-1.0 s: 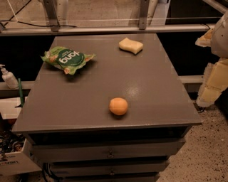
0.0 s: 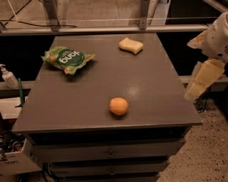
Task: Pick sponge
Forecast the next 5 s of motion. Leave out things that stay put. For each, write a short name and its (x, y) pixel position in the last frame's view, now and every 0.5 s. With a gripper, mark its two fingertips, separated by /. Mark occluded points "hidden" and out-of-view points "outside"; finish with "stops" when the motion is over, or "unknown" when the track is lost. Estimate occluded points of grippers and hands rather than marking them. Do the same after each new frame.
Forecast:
yellow sponge: (131, 46) (131, 46) (131, 46) (131, 46) (131, 46) (131, 46) (131, 46) (131, 46) (131, 46) (130, 46) (133, 42)
robot gripper: (188, 98)/(188, 44) (164, 86)/(171, 42) (143, 73)/(157, 37) (142, 72)/(157, 36) (138, 68)/(155, 35) (132, 61)/(151, 35) (128, 56)/(146, 35) (126, 56)/(143, 36) (126, 57)/(142, 38) (126, 57)/(140, 41) (132, 52)/(141, 39)

